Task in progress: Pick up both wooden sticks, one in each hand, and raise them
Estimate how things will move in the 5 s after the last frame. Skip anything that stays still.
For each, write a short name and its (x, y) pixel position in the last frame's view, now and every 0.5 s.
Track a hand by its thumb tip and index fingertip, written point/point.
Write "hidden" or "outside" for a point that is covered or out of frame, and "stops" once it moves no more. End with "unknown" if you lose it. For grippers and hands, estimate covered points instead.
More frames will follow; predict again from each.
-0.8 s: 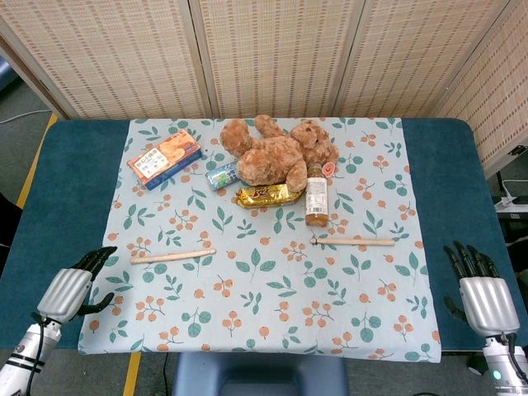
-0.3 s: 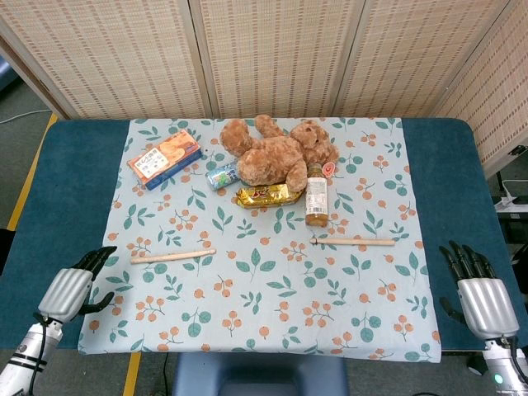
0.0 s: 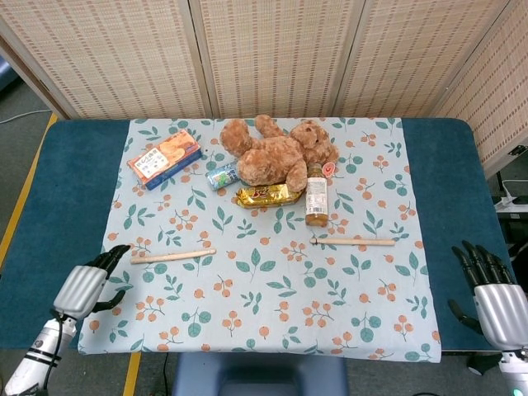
wooden stick: (173, 257) (173, 257) (173, 257) (173, 257) (173, 259) (176, 259) (175, 256) (166, 239) (157, 215) (153, 202) (148, 200)
left robot hand: (124, 290)/(130, 246) (154, 277)/(161, 236) (165, 266)/(174, 233) (164, 261)/(171, 239) (164, 262)/(167, 247) (167, 262)/(166, 249) (168, 261)/(165, 249) (161, 247)/(157, 237) (152, 228)/(147, 219) (147, 218)/(142, 209) (143, 216)/(138, 208)
right robot hand: (450, 301)/(453, 247) (451, 305)/(452, 250) (450, 308)/(450, 253) (448, 310)/(447, 254) (447, 311)/(445, 256) (446, 311)/(443, 257) (446, 310)/(443, 256) (441, 301)/(438, 249) (431, 283)/(426, 238) (407, 262)/(399, 228) (380, 252)/(372, 230)

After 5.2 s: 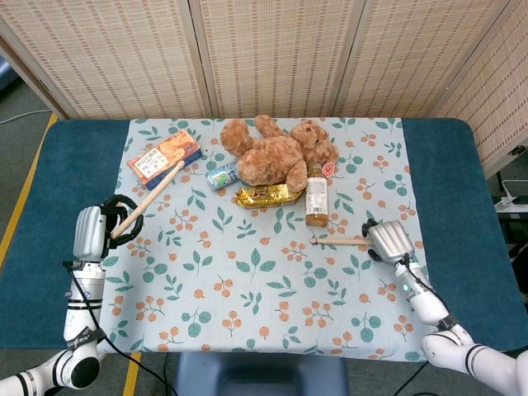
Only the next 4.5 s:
wooden stick: (147, 200) (146, 204) (143, 207) (139, 206) (148, 203) (176, 206) (196, 212) (210, 224) (210, 228) (193, 221)
wooden stick: (352, 242) (351, 242) (347, 243) (353, 239) (335, 237) (319, 225) (301, 214) (289, 208) (300, 211) (320, 225)
left robot hand: (141, 215)/(136, 208) (140, 219)/(135, 212) (138, 222)/(133, 215) (134, 221)/(130, 215) (143, 218)/(138, 211) (169, 222)/(164, 213) (188, 230)/(183, 220) (200, 242)/(197, 231) (200, 246)/(196, 234) (183, 236)/(180, 226)
right robot hand: (370, 251)/(364, 234) (370, 249)/(365, 236) (365, 249)/(360, 237) (372, 244)/(368, 234) (354, 242)/(350, 231) (341, 229)/(338, 218) (320, 220)/(317, 208) (304, 213)/(301, 203) (305, 216)/(303, 205) (333, 232)/(331, 220)

